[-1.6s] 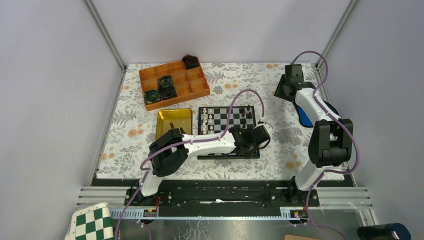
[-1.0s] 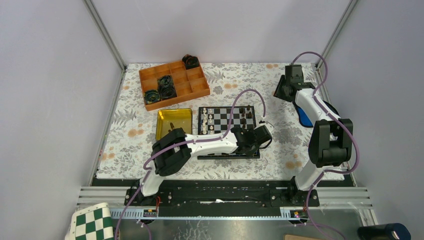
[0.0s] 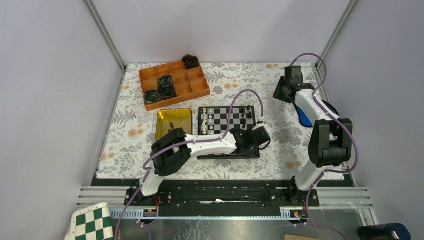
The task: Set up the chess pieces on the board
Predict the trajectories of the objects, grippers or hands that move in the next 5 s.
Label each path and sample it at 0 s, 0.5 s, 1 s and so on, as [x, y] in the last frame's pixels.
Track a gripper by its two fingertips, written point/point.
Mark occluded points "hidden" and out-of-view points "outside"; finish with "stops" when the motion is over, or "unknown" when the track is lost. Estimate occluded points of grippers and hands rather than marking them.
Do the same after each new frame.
robot's left gripper: [245, 147]/[247, 148] [244, 146]/[247, 148] [241, 144]/[247, 148] [226, 129]/[245, 136] [177, 121]/[196, 118] [157, 119]/[171, 113] [163, 124]/[173, 120] [165, 125]/[173, 122] [167, 124]/[171, 122] [169, 123]/[170, 123] [167, 119]/[168, 119]

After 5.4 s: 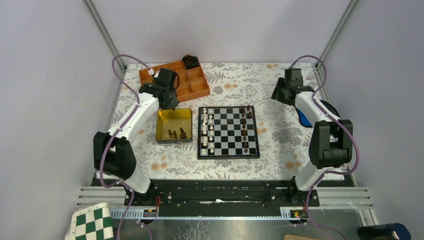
robot's left gripper: [171, 106]/[172, 106] [208, 98]/[209, 98] [232, 102]/[233, 103] [243, 112]/[244, 112] [246, 115]/[247, 116] [248, 114]/[249, 114] [247, 116]/[248, 116] [246, 116]/[248, 117] [245, 116]/[249, 118] [243, 113]/[250, 116] [232, 100]/[249, 105]
robot's right gripper: [274, 97]/[282, 100] [277, 96]/[286, 100] [285, 95]/[292, 101] [289, 96]/[295, 102] [290, 94]/[296, 101] [290, 92]/[296, 99] [290, 91]/[296, 98] [291, 90]/[296, 97] [291, 90]/[296, 97] [291, 90]/[297, 97] [290, 87]/[297, 93]

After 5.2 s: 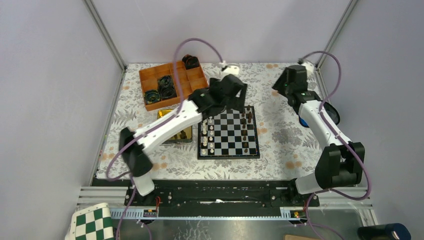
robot's left gripper: [218, 97]/[238, 100] [172, 118]/[192, 111] [144, 134]/[159, 119] [135, 138]/[149, 122] stops
robot's right gripper: [276, 84]/[284, 88] [217, 92]/[225, 90] [184, 119]/[189, 115] [181, 133]/[185, 129] [181, 134]/[185, 130] [182, 132]/[185, 129] [183, 131]/[186, 128] stops

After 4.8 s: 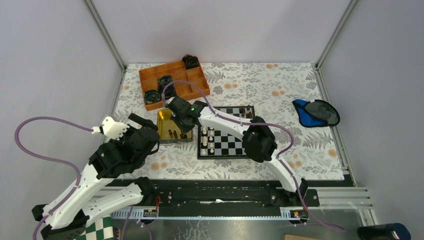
tall dark chess piece: [184, 134] [185, 133] [185, 127] hidden hidden hidden hidden [251, 123] stops
robot's left gripper: [136, 136]/[150, 120] [136, 136]/[150, 120] [136, 136]/[150, 120] [137, 135]/[152, 120] [147, 129]/[165, 116] stops
robot's right gripper: [184, 131]/[184, 131] [185, 129]/[185, 129] [185, 122]/[185, 122] [199, 104]/[199, 103] [232, 96]/[232, 96] [256, 111]/[256, 111] [254, 117]/[254, 117] [252, 119]/[252, 119] stops

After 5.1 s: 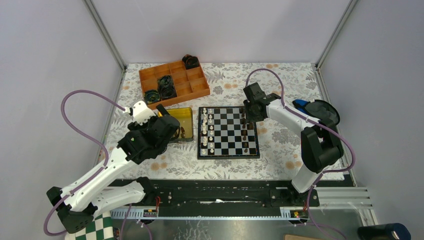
robot's left gripper: [148, 127]/[166, 115] [148, 127]/[166, 115] [146, 128]/[164, 116] [141, 130]/[158, 117] [139, 131]/[157, 119] [139, 131]/[157, 119] [139, 131]/[157, 119] [139, 131]/[157, 120] [139, 132]/[157, 120] [140, 132]/[158, 120] [142, 132]/[161, 121]
robot's right gripper: [249, 121]/[254, 121] [247, 113]/[252, 113] [209, 107]/[214, 104] [183, 129]/[187, 125] [182, 134]/[186, 130] [179, 134]/[183, 131] [180, 136]/[184, 133] [182, 134]/[182, 134] [183, 130]/[183, 130] [187, 116]/[187, 116] [215, 111]/[215, 111]

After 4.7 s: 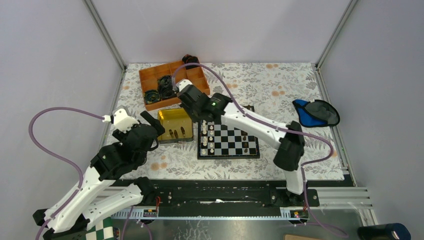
robot's left gripper: [140, 132]/[158, 120] [144, 133]/[163, 122] [147, 133]/[166, 124] [148, 134]/[167, 125] [151, 133]/[170, 124] [152, 133]/[171, 125] [153, 133]/[172, 125] [153, 133]/[172, 125] [153, 133]/[172, 125] [157, 133]/[177, 127] [153, 133]/[172, 125]
robot's right gripper: [194, 114]/[195, 114] [231, 111]/[231, 111] [248, 121]/[248, 121] [254, 128]/[254, 128] [252, 127]/[253, 127] [252, 128]/[253, 128] [252, 128]/[252, 128] [250, 128]/[254, 128] [248, 122]/[254, 121] [226, 107]/[231, 106] [190, 116]/[194, 113]

